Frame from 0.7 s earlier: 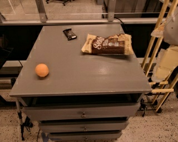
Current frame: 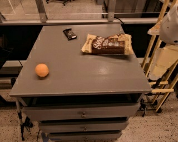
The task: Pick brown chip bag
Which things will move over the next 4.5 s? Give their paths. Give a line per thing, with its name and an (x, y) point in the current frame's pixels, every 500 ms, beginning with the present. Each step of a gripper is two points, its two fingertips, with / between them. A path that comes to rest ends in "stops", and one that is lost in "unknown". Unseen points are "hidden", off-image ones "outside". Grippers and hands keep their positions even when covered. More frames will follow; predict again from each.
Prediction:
brown chip bag: (108, 45) (108, 45) (108, 45) (108, 45) (108, 45) (108, 45) (107, 44) (108, 42) (109, 38) (110, 35)
robot gripper: (149, 33)/(152, 79) (125, 26)/(132, 66) (113, 24)/(120, 60) (107, 24)/(112, 58) (101, 24)/(104, 56) (100, 29)/(102, 55) (99, 36)/(100, 51) (99, 36)/(99, 44) (101, 27)/(101, 33) (102, 21)/(102, 26)

